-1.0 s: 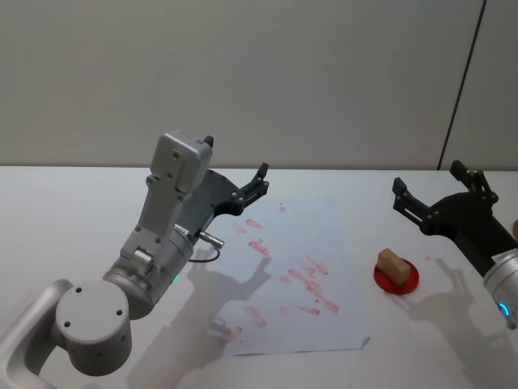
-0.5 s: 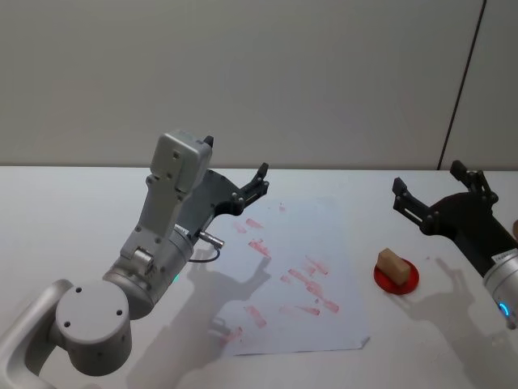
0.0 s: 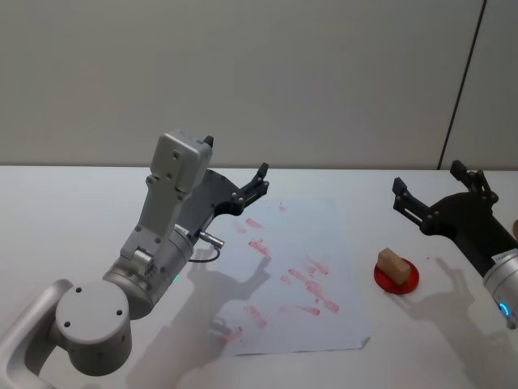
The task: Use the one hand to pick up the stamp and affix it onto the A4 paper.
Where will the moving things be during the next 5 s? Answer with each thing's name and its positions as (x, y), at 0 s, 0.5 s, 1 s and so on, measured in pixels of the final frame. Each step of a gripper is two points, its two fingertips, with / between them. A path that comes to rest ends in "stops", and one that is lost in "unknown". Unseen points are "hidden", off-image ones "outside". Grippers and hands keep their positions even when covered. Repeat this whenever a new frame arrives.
wooden block stamp: (393, 267) (393, 267) (393, 267) (393, 267) (393, 267) (393, 267) (394, 266) (399, 264) (401, 259) (388, 234) (358, 231)
robot's right gripper: (396, 187)/(449, 170) (396, 187)/(449, 170) (405, 216)/(458, 197) (410, 266)/(459, 243) (396, 278)/(441, 253) (383, 279)/(426, 253) (380, 276)/(414, 255) (389, 270)/(403, 261) (392, 267)/(402, 261) (378, 235)/(388, 230) (347, 237)/(357, 231)

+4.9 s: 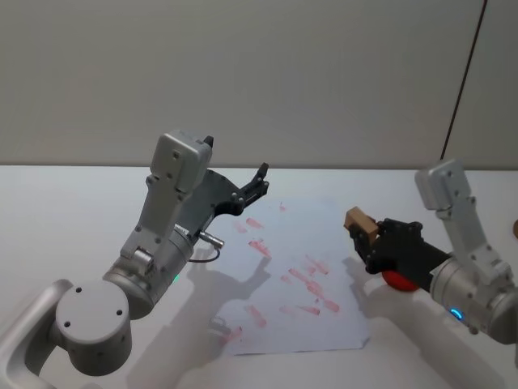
wooden block stamp: (361, 225) (346, 256) (334, 268) (329, 270) (332, 256) (363, 238) (393, 220) (413, 246) (412, 259) (412, 262) (412, 264)
robot's right gripper: (351, 233)/(361, 227) (337, 264)/(346, 257) (323, 283)/(331, 276) (323, 288)/(332, 281) (323, 263)/(332, 256) (331, 205)/(342, 199) (384, 229)/(394, 224) (403, 254)/(413, 249) (402, 263)/(414, 257) (390, 271)/(422, 254) (384, 273)/(427, 250)

